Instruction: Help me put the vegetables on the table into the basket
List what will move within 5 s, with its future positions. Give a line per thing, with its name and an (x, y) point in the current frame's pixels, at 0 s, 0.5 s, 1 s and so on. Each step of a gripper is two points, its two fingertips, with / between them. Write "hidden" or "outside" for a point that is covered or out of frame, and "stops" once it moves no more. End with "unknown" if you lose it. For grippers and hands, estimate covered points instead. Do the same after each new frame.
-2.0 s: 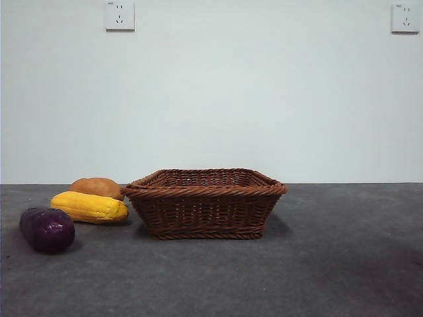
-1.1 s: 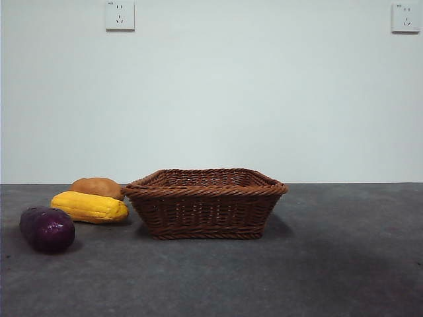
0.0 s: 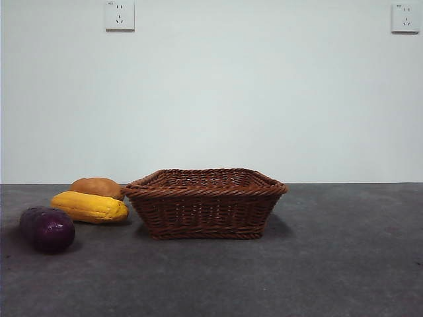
brown wicker basket: (205, 203) (205, 203) (205, 203) (205, 203) (205, 203) (208, 203) (214, 203) (245, 84) (285, 16) (298, 8) (296, 6)
left gripper: outside outside outside outside outside outside outside (21, 85)/(73, 50) (38, 138)/(99, 114) (51, 178)/(116, 157) (52, 200)/(117, 180)
right gripper: outside outside outside outside (255, 110)/(304, 135) (241, 165)/(277, 177) (247, 181)/(259, 182) (271, 64)/(279, 64) outside outside outside

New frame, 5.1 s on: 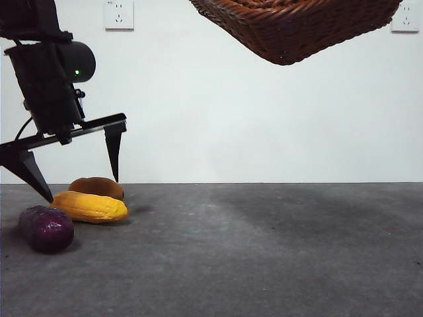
brown wicker basket: (295, 5) (290, 2) (293, 3) (296, 14) (296, 74) (275, 130) (267, 126) (266, 124) (279, 124) (285, 124) (284, 124)
yellow corn cob: (89, 207) (90, 207) (104, 205) (116, 177) (121, 90) hidden (274, 95) (270, 108) (279, 115) (287, 123) (291, 131)
left gripper: (52, 202)/(117, 182) (56, 213)/(121, 200) (85, 210)/(120, 199) (100, 181)/(128, 169) (106, 90)/(134, 79) outside (257, 105)/(290, 79) (231, 103)/(274, 66) (100, 85)/(152, 60) (60, 110)/(101, 105) (85, 155)/(109, 159)
right gripper: outside outside outside outside (316, 44)/(325, 41) (301, 102)/(309, 99) (297, 99)/(306, 96) (296, 97)/(304, 94) (304, 97)/(313, 94) stops

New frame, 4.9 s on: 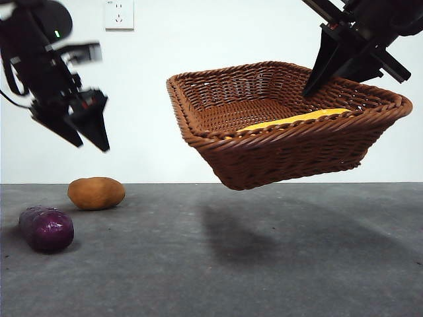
brown wicker basket: (284, 124) (284, 124) (284, 124) (283, 126) (266, 160) (257, 138) (258, 134) (277, 120) (291, 105) (291, 104) (295, 110)
yellow corn cob: (291, 130) (293, 133) (293, 133) (292, 135) (274, 165) hidden hidden (284, 129) hidden hidden hidden
orange-brown potato: (96, 193) (96, 193) (96, 193) (96, 185) (145, 47) (226, 91) (243, 108) (259, 104) (274, 86) (275, 85) (278, 91)
purple eggplant: (48, 229) (48, 229) (48, 229) (48, 229) (48, 229) (48, 229) (48, 229) (48, 229) (48, 229) (48, 229) (52, 220)
left gripper: (81, 145)/(106, 151) (96, 178)/(116, 181) (91, 178)/(111, 180) (86, 185)/(106, 192) (134, 48)/(159, 47) (210, 95)/(241, 98) (207, 117)/(262, 109) (92, 13)/(132, 6) (5, 123)/(80, 113) (6, 204)/(78, 189) (26, 218)/(74, 209)
right gripper: (304, 95)/(313, 92) (303, 94)/(311, 91) (303, 94)/(311, 91) (302, 97)/(310, 93) (288, 134)/(297, 131) (282, 113)/(291, 110) (283, 108)/(292, 106) (299, 102)/(308, 99) (314, 89)/(322, 88) (313, 89)/(321, 88) (316, 92)/(324, 91)

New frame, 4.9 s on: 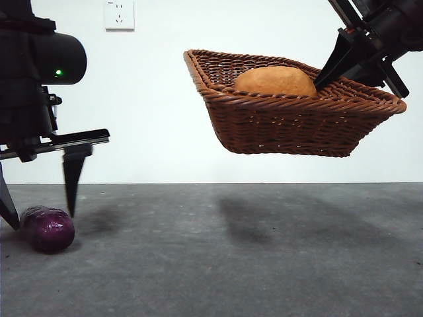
brown wicker basket: (291, 105) (302, 123) (256, 146) (238, 155) (232, 159) (244, 145) (291, 160) (342, 192) (346, 202) stops
yellow corn cob: hidden hidden (261, 147) hidden hidden hidden hidden (349, 196) hidden hidden hidden
orange-brown potato: (276, 87) (283, 102) (231, 127) (210, 130) (203, 133) (217, 122) (268, 144) (325, 182) (332, 188) stops
purple eggplant: (48, 229) (64, 195) (144, 54) (153, 90) (151, 120) (165, 117) (225, 138) (290, 177) (295, 184) (297, 189) (297, 192)
left gripper: (17, 229)/(72, 217) (49, 189)/(80, 187) (126, 55)/(159, 44) (137, 88)/(170, 82) (137, 112)/(179, 93) outside outside outside outside outside outside
right gripper: (313, 89)/(321, 88) (322, 101)/(330, 99) (277, 118)/(286, 115) (262, 121)/(271, 118) (256, 122)/(266, 119) (272, 113)/(281, 111) (318, 134)/(327, 133) (365, 172)/(373, 171) (371, 187)/(379, 186) (367, 163)/(395, 170) (364, 145)/(404, 157)

